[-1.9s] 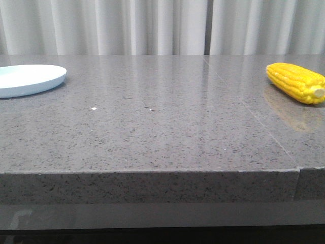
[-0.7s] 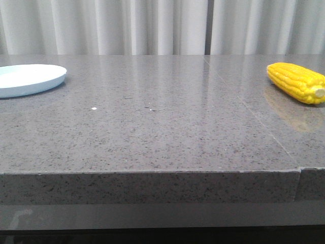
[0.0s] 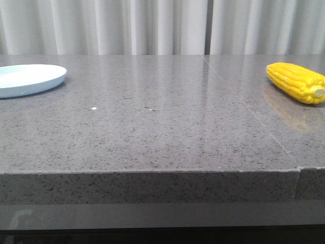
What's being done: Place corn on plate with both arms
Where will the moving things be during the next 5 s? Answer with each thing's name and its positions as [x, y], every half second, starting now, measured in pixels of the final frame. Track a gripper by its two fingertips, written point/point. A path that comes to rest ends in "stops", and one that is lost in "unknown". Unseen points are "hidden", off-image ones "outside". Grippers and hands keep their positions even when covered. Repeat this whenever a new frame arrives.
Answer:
light blue plate: [17, 81] [17, 81] [17, 81] [17, 81] [17, 81] [17, 81] [17, 81] [19, 80] [48, 49] [115, 45] [140, 65]
robot's left gripper: outside outside outside outside outside outside outside outside outside [81, 7]/[82, 7] [112, 49]/[113, 49]

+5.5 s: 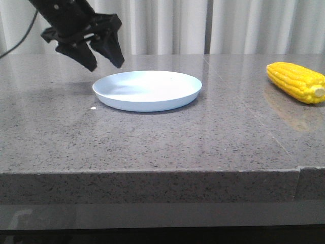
yellow corn cob: [297, 83] [297, 83] [297, 83] [297, 83] [297, 83] [297, 83] [294, 73] [291, 60] [280, 51] [238, 61] [195, 72]
robot's left gripper: [100, 46]/[120, 43] outside outside outside stops
robot's right gripper: outside outside outside outside outside [322, 14]/outside [274, 62]/[310, 62] [274, 80]/[295, 80] [244, 34]/[266, 34] [149, 47]/[170, 50] [137, 75]/[162, 78]

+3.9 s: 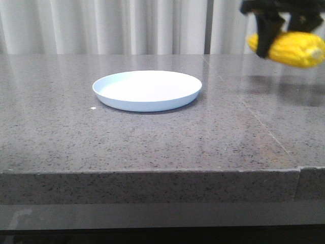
yellow corn cob: [288, 49] [245, 60] [203, 70] [160, 80] stops
robot's right gripper: [260, 49]/[282, 49] [161, 39]/[182, 41] [139, 76]/[160, 77] [142, 37]/[171, 40] outside outside outside outside stops

